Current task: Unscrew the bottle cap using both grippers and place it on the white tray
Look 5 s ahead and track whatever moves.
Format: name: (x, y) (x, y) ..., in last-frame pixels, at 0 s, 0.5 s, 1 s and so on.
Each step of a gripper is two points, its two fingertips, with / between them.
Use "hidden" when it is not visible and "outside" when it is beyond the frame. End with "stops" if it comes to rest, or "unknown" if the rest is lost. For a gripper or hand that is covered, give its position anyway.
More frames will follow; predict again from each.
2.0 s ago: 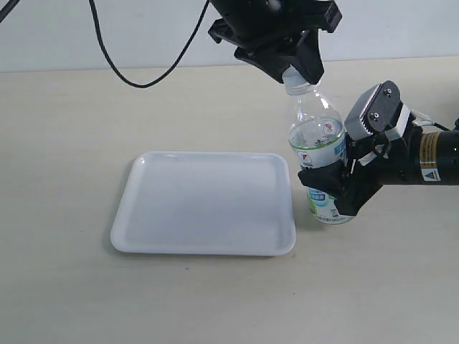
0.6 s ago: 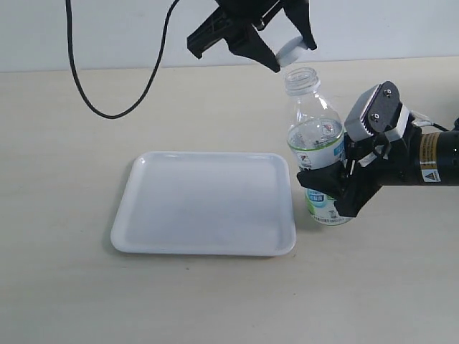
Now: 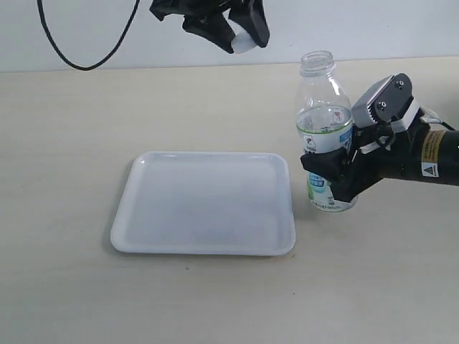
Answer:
white bottle cap: (245, 42) (201, 171) hidden hidden hidden (202, 191) stops
clear plastic bottle with green and white label: (326, 135) (359, 103) (358, 103) (356, 103) (352, 105) (343, 115) (337, 132) (334, 140) stops
robot's left gripper: (235, 49)/(266, 43) (203, 165)/(224, 177) (203, 180)/(221, 196) (202, 181)/(220, 198) (198, 172)/(224, 196) (191, 123)/(219, 146) (169, 75)/(203, 97) (163, 62)/(198, 85) (148, 60)/(185, 84) (65, 37)/(111, 64) outside/(29, 88)
robot's right gripper: (302, 160)/(324, 138) (324, 129)/(357, 110) (322, 131)/(354, 110) (322, 131)/(353, 110) (321, 131)/(353, 110) (307, 156)/(335, 136) (305, 161)/(333, 141) (301, 160)/(335, 135) (299, 149)/(340, 119) (329, 155)/(377, 123) (342, 168)/(383, 140)

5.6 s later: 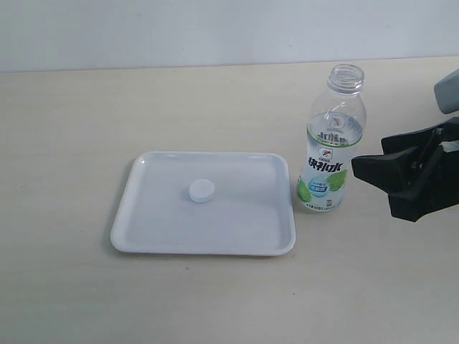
robot's right gripper: (348, 165)/(378, 146) (348, 165)/(377, 146) (348, 165)/(377, 146) (348, 165)/(377, 146) (348, 165)/(377, 146) (348, 165)/(377, 146) (393, 143)/(433, 126) outside outside outside outside

